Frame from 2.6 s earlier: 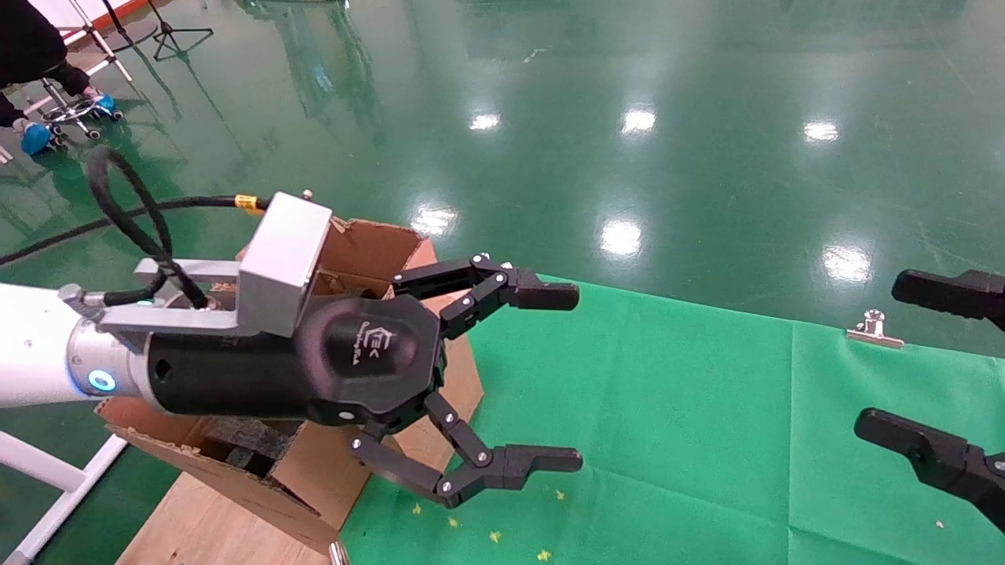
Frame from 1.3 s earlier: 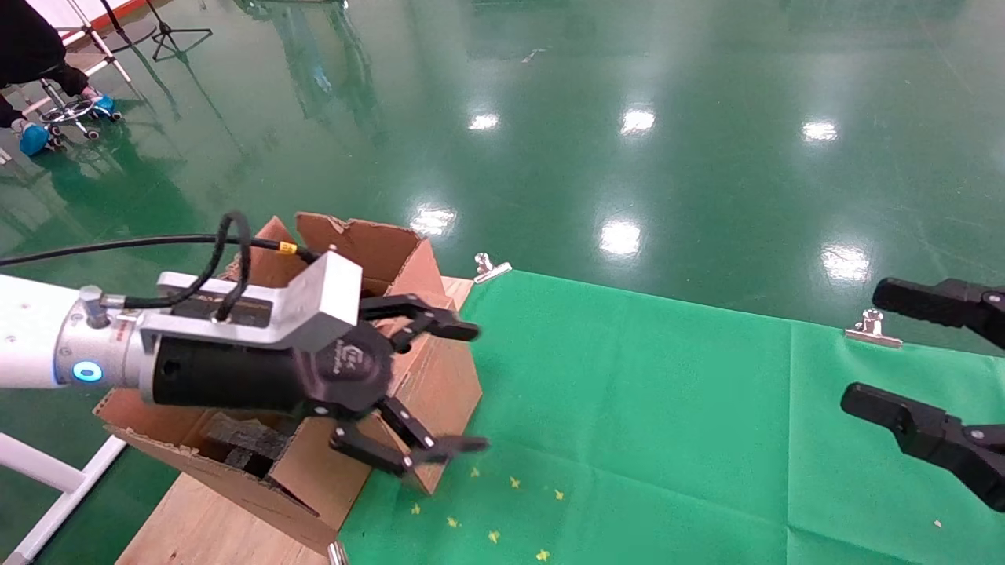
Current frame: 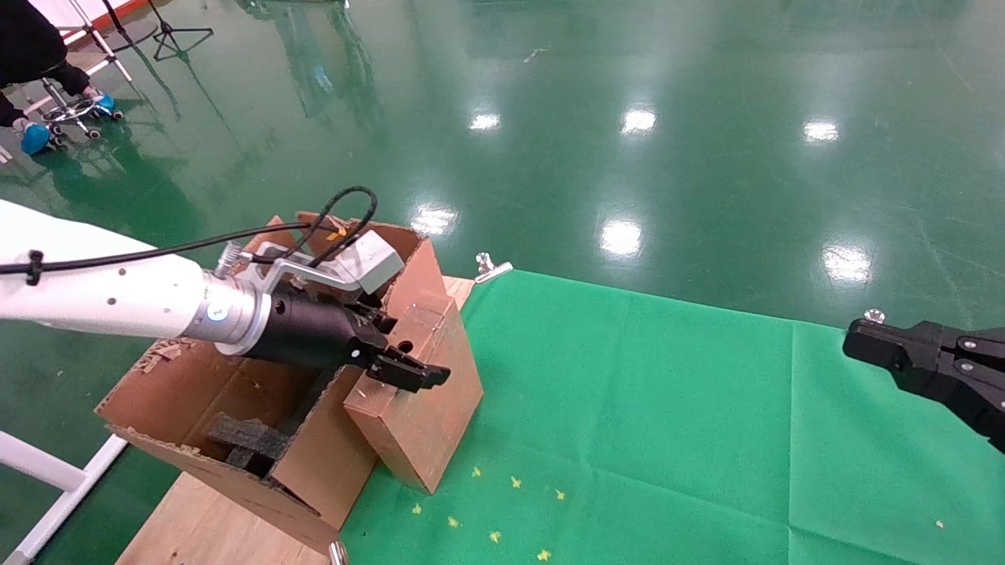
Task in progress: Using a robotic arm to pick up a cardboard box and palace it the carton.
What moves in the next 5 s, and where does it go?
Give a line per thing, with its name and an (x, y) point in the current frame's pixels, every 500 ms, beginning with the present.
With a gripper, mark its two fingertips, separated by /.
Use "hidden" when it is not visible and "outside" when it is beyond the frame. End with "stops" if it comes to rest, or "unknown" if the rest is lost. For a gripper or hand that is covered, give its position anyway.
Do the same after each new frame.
small brown cardboard box: (415, 391) (415, 391) (415, 390) (422, 355) (390, 306) (290, 307) (233, 323) (242, 348) (251, 363) (264, 371) (305, 397)
robot's left gripper: (446, 367)/(414, 324) (444, 374)/(413, 330) (445, 370)/(418, 333) (445, 326)/(429, 306) (346, 177)/(333, 164) (254, 246)/(241, 237) (228, 285)/(215, 278) (244, 321)/(234, 316) (252, 332)/(242, 327) (254, 333)/(238, 325) (264, 304)/(233, 290)

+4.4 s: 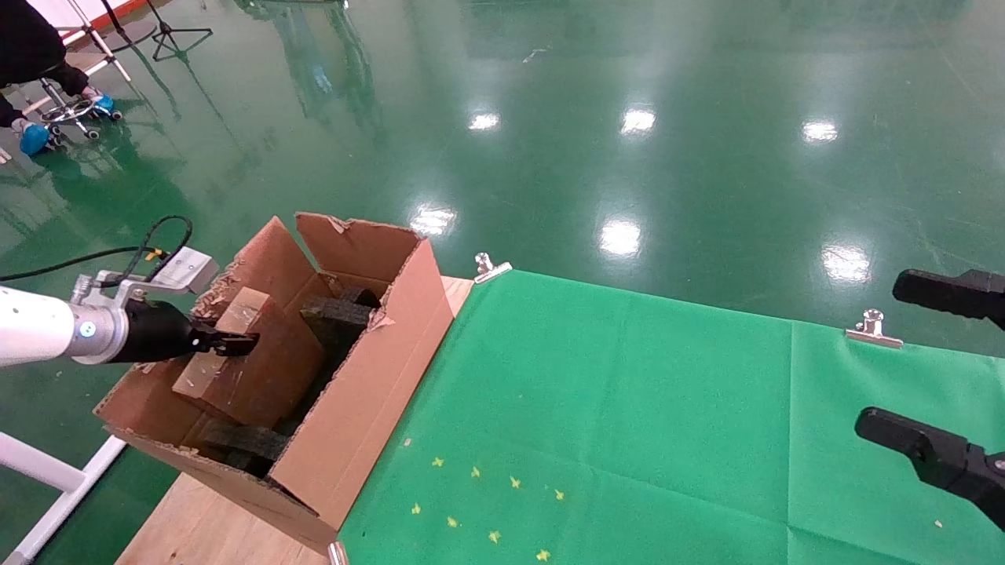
small brown cardboard box: (254, 364) (305, 397) stops
robot's left gripper: (253, 333)/(239, 326) (260, 317)/(232, 303) (274, 253)/(234, 237) (297, 246)/(256, 226) (374, 243)/(340, 212) (451, 266)/(425, 216) (522, 335)/(508, 249) (563, 457)/(566, 311) (563, 461)/(567, 314) (562, 452)/(564, 309) (561, 449)/(563, 308)

